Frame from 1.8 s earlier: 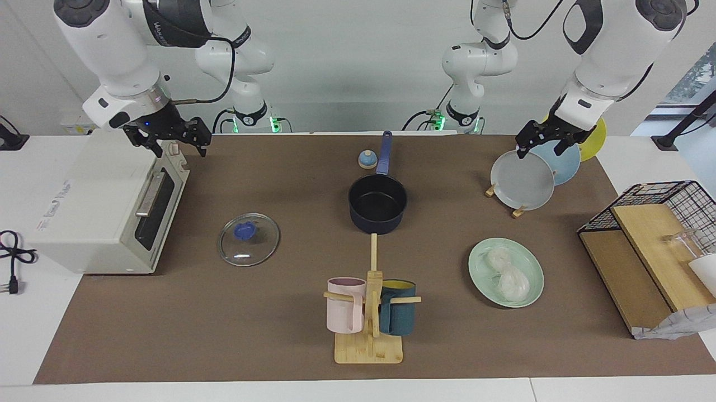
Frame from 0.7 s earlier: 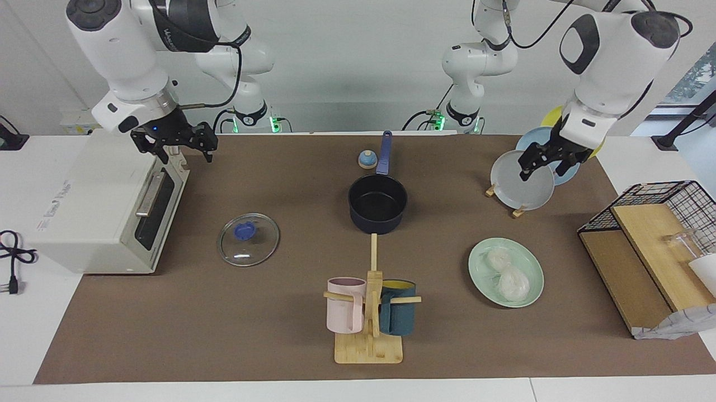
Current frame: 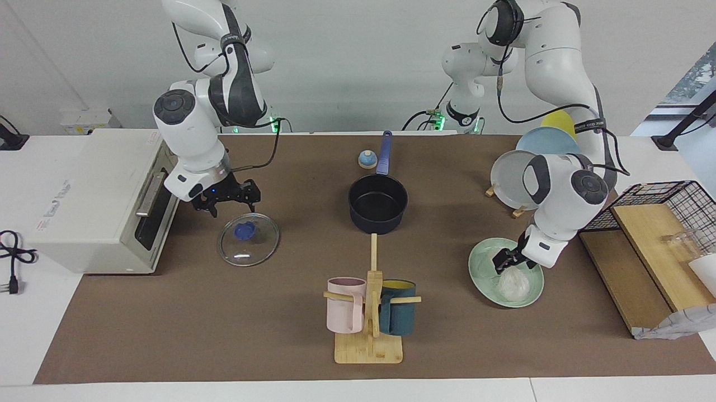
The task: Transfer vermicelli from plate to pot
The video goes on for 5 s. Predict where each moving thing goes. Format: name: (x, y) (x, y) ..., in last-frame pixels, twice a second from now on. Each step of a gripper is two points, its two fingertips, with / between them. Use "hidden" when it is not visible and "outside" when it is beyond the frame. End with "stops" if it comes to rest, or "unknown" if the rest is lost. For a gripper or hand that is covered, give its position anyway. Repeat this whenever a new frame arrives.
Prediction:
white vermicelli bundle: (508, 275) (509, 276) (502, 248) (438, 202) (390, 190) (382, 201) (380, 208) stops
glass lid with blue knob: (248, 239) (248, 239) (248, 239) (248, 239) (250, 238) (258, 233) (272, 224) (307, 210) (344, 196) (372, 191) (378, 194)
robot's left gripper: (501, 273)/(530, 267) (501, 276)/(521, 275) (507, 263)/(515, 263) (427, 187)/(435, 186) (376, 183)/(383, 182) (375, 202)/(383, 200) (371, 209)/(383, 208) (415, 169)/(448, 165) (508, 158)/(543, 157) (524, 163)/(559, 160) (524, 161)/(560, 159)
robot's right gripper: (217, 215)/(252, 210) (225, 227)/(257, 221) (229, 236)/(260, 229) (231, 237)/(260, 231) (236, 237)/(257, 232) (242, 233)/(264, 227) (262, 220)/(285, 213) (280, 210)/(304, 205) (334, 188)/(357, 186) (366, 183)/(388, 182) (368, 187)/(389, 186)

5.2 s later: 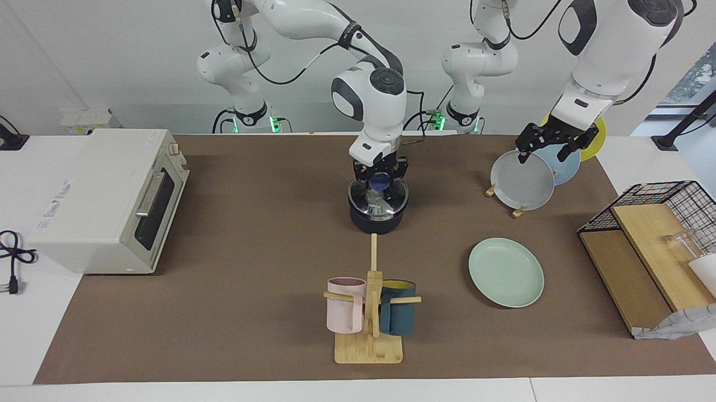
robot's right gripper: (368, 189)/(389, 187) (368, 189)/(390, 188) (362, 189)/(393, 187) (342, 187)/(375, 186) (313, 173)/(349, 173) (234, 150)/(275, 148) (190, 156)/(231, 155) (175, 154)/(216, 153) (157, 150)/(198, 150) stops

